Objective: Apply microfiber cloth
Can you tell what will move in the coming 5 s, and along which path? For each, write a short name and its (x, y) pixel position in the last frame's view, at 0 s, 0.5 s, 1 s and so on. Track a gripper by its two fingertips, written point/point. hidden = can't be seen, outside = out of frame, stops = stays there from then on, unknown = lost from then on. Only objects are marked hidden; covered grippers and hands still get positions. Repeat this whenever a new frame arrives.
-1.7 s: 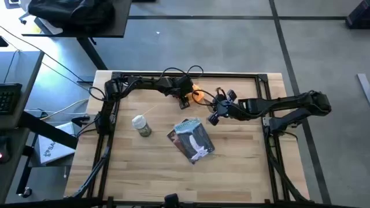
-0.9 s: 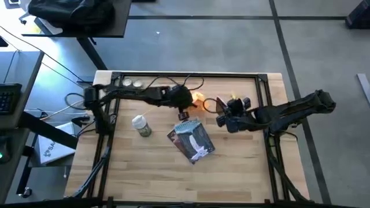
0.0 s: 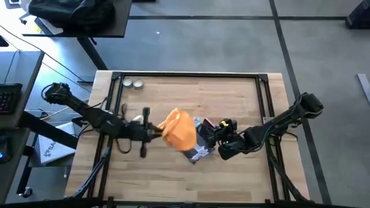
orange microfiber cloth: (179, 130) (165, 139) (152, 146) (149, 140) (149, 128) (149, 117) (161, 133) (171, 141) (178, 148) (183, 149) (185, 146)
pink smartphone: (207, 128) (204, 132) (201, 136) (201, 136) (201, 136) (201, 136) (199, 134) (189, 133) (184, 138) (182, 145) (183, 147)
spray can with white cap: (142, 126) (142, 126) (142, 126) (142, 124) (140, 114) (137, 103) stops
left gripper: (164, 130)/(162, 135) (152, 138)/(151, 142) (142, 144)/(141, 147) (139, 138)/(140, 141) (139, 129)/(140, 132) (140, 120)/(142, 123) (151, 134)/(151, 138) (158, 141)/(158, 145) (169, 145)/(168, 149) (178, 144)/(178, 147) (181, 138)/(181, 141)
right gripper: (208, 131)/(211, 128) (205, 134)/(208, 131) (202, 137)/(205, 134) (202, 137)/(205, 134) (202, 137)/(205, 134) (202, 137)/(205, 134) (200, 135)/(202, 132) (192, 133)/(194, 130) (188, 136)/(189, 133) (187, 141)/(187, 138) (187, 141)/(188, 138)

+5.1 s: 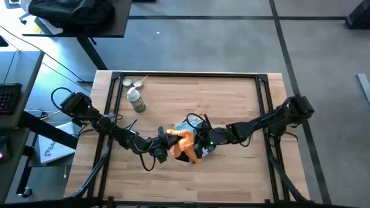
pink smartphone: (183, 148) (182, 151) (182, 148) (184, 148) (182, 147) (181, 147) (180, 147) (180, 146) (179, 144) (180, 141) (181, 140)
left gripper: (182, 136)/(182, 139) (179, 132)/(179, 135) (175, 139)/(176, 142) (182, 142)/(182, 145) (178, 151)/(178, 154) (177, 143)/(177, 146) (175, 137)/(175, 140) (174, 141)/(173, 145) (174, 144)/(173, 148) (174, 149)/(173, 152) (180, 143)/(180, 146)

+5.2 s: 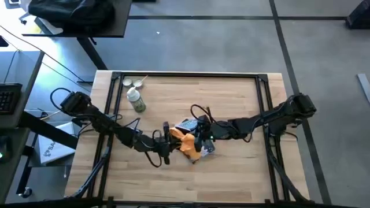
orange microfiber cloth: (187, 144) (189, 155) (190, 151) (189, 150) (188, 148) (186, 151) (184, 156) (182, 158) (183, 151) (180, 163) (186, 153)
left gripper: (182, 141)/(182, 144) (184, 153)/(183, 156) (187, 148)/(187, 151) (186, 145)/(185, 148) (184, 142)/(184, 146) (182, 146)/(181, 149) (179, 151)/(178, 155) (176, 154)/(175, 157) (175, 144)/(174, 148) (175, 162)/(173, 165) (180, 148)/(179, 151)

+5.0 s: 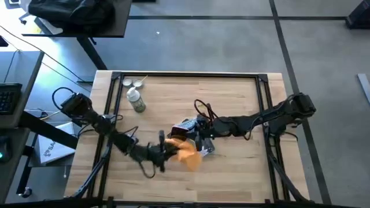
orange microfiber cloth: (186, 153) (186, 154) (183, 159) (180, 161) (178, 150) (176, 155) (177, 149) (179, 146) (180, 147) (181, 148) (172, 148)
left gripper: (180, 148)/(179, 151) (180, 149)/(179, 153) (176, 155)/(175, 158) (174, 147)/(173, 151) (172, 139)/(171, 143) (169, 151)/(168, 155) (171, 143)/(170, 148) (174, 138)/(173, 143) (179, 136)/(178, 141) (179, 137)/(178, 141) (169, 138)/(168, 141)

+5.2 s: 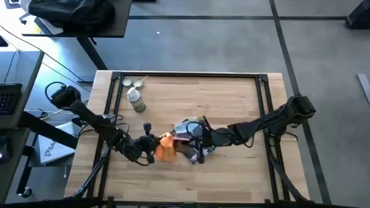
orange microfiber cloth: (166, 147) (172, 148) (174, 148) (173, 148) (173, 148) (173, 148) (173, 148) (172, 148) (172, 148) (171, 151) (182, 146)
pink smartphone: (182, 144) (185, 132) (189, 126) (186, 126) (182, 122) (177, 120) (176, 115) (174, 110) (174, 110) (173, 119) (170, 131)
left gripper: (163, 138)/(162, 141) (170, 140)/(171, 134) (177, 126)/(176, 123) (180, 110)/(178, 110) (181, 107)/(179, 109) (179, 106)/(177, 108) (178, 102)/(176, 104) (175, 97)/(173, 99) (173, 98)/(171, 102) (172, 108)/(170, 111) (169, 119)/(167, 122)
right gripper: (182, 144)/(184, 141) (186, 137)/(189, 138) (188, 135)/(191, 137) (185, 137)/(188, 138) (181, 132)/(184, 135) (176, 130)/(180, 133) (176, 131)/(179, 137) (177, 135)/(178, 144) (179, 134)/(178, 143) (179, 141)/(178, 145) (184, 139)/(185, 141)

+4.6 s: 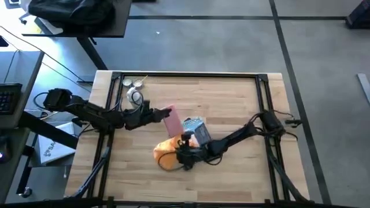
orange microfiber cloth: (171, 151) (185, 144) (179, 134) (174, 135) (176, 133) (174, 136) (171, 144) (175, 147) stops
pink smartphone: (172, 121) (169, 133) (170, 140) (168, 144) (167, 148) (167, 149) (168, 142) (171, 137) (167, 143) stops
left gripper: (172, 110)/(169, 113) (169, 121)/(166, 124) (170, 128)/(168, 131) (168, 132)/(166, 134) (167, 136)/(165, 139) (166, 137)/(164, 140) (166, 130)/(164, 133) (170, 126)/(168, 129) (165, 132)/(163, 134) stops
right gripper: (179, 142)/(177, 145) (185, 139)/(187, 140) (177, 129)/(180, 129) (172, 129)/(174, 129) (173, 129)/(176, 129) (171, 131)/(173, 131) (170, 136)/(172, 135) (173, 140)/(176, 139) (172, 136)/(174, 135) (175, 141)/(177, 139) (174, 138)/(177, 137)

